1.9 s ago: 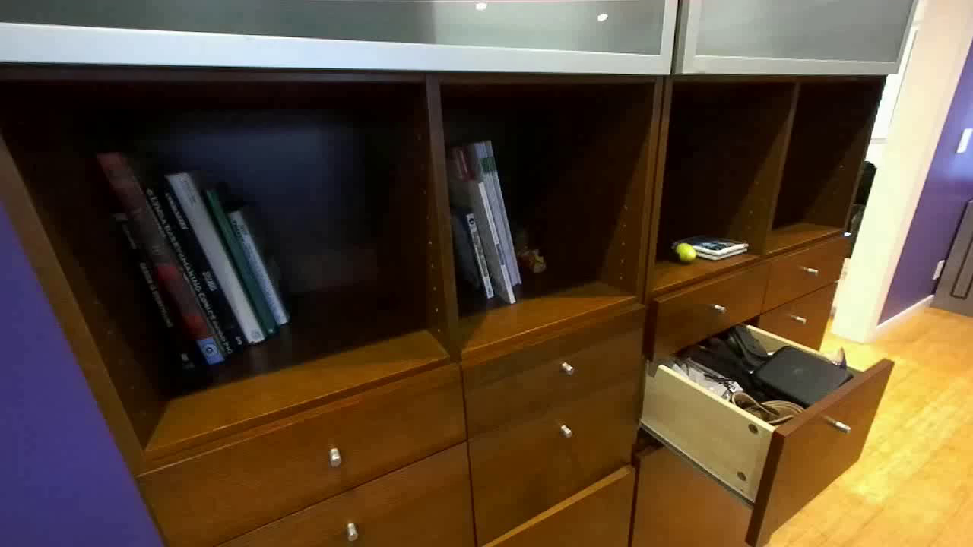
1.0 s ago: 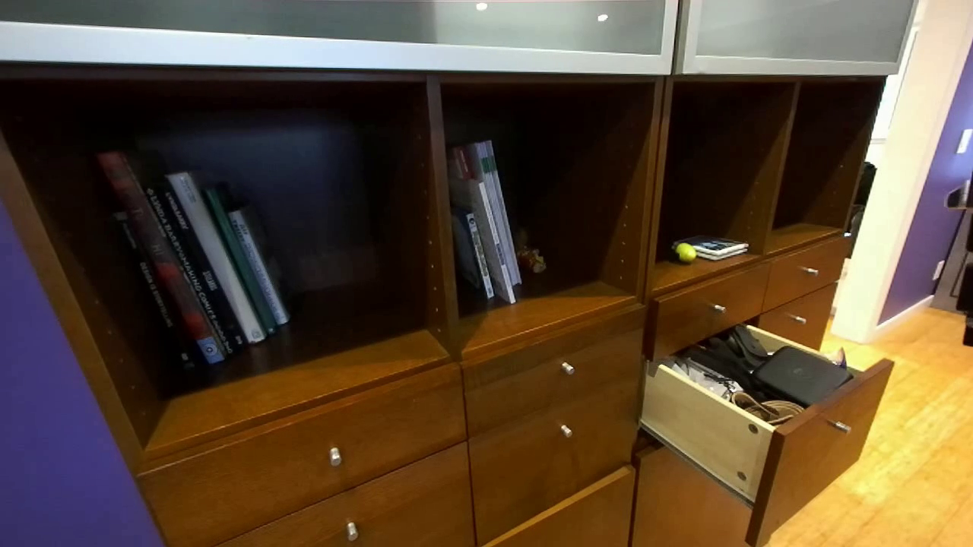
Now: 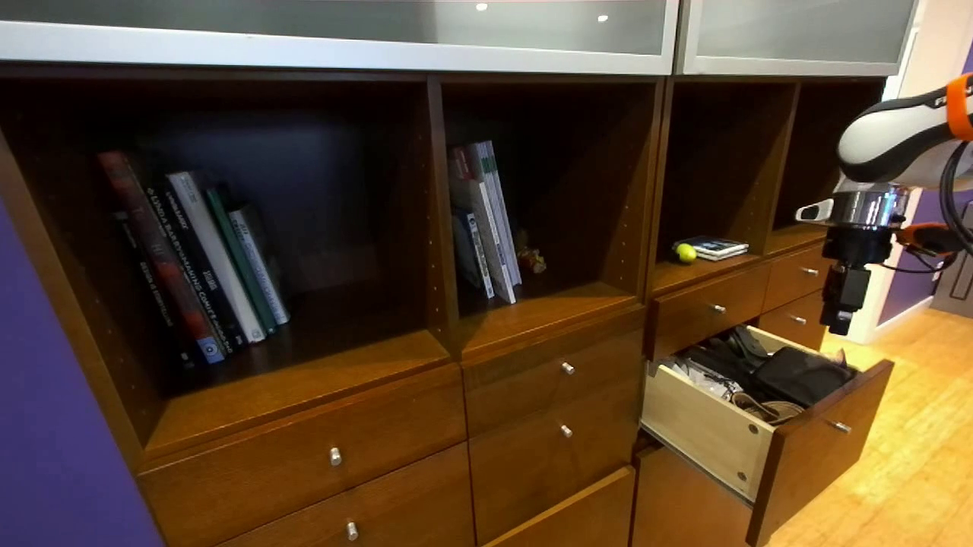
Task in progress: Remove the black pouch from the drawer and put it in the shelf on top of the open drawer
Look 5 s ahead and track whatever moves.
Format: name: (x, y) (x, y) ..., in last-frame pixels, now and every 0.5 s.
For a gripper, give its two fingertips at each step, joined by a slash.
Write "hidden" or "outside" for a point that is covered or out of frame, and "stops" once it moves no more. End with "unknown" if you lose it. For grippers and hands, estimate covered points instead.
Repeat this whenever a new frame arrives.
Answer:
black pouch: (801, 375) (801, 375) (801, 375) (801, 375) (801, 376) (803, 375) (806, 372) (807, 368) (809, 356) (793, 306) (781, 270)
gripper: (830, 325)/(839, 334) (825, 327)/(834, 335) (807, 336)/(810, 344) (792, 347)/(792, 354) (788, 360)/(788, 367) (793, 362)/(795, 365) (795, 356)/(800, 356) (794, 355)/(797, 355) (799, 336)/(803, 333) (791, 294)/(791, 282) (788, 264)/(787, 249)

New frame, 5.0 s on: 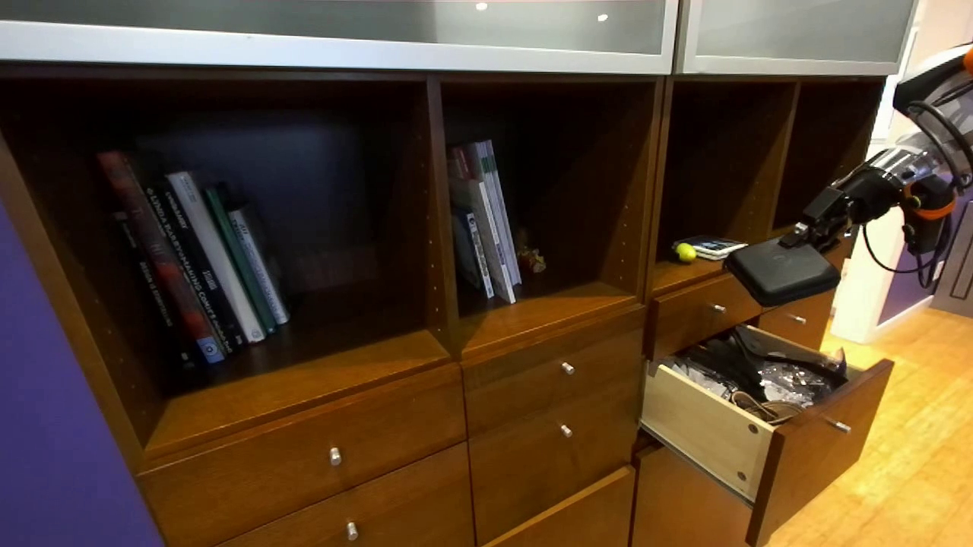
black pouch: (781, 270) (762, 252) (743, 233) (733, 231) (725, 231) stops
gripper: (788, 264)/(787, 249) (778, 260)/(774, 245) (758, 236)/(751, 218) (749, 237)/(741, 219) (744, 236)/(738, 217) (743, 240)/(737, 221) (743, 242)/(737, 223) (744, 243)/(738, 224) (748, 241)/(741, 222) (739, 239)/(735, 219) (737, 243)/(732, 221)

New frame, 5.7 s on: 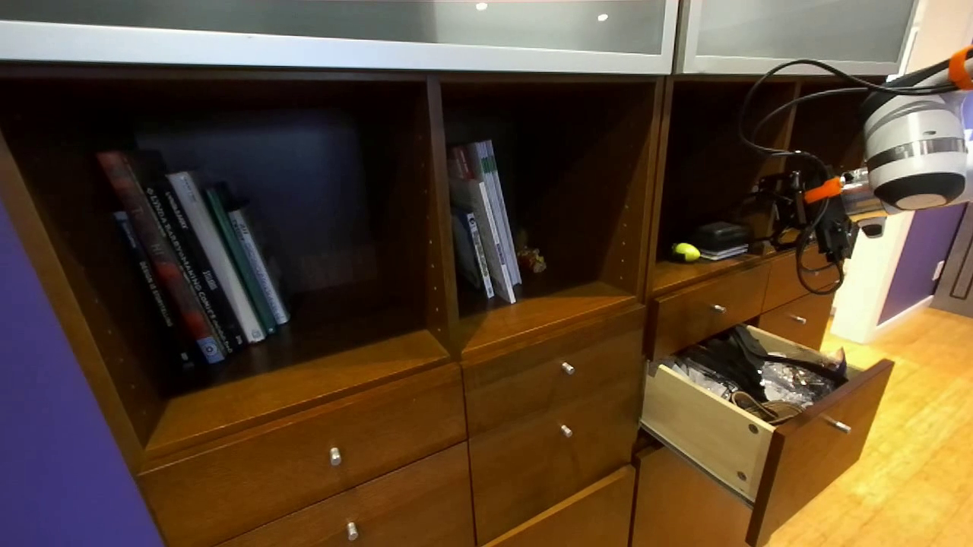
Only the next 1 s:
gripper: (750, 241)/(741, 202) (773, 254)/(750, 219) (855, 250)/(816, 219)

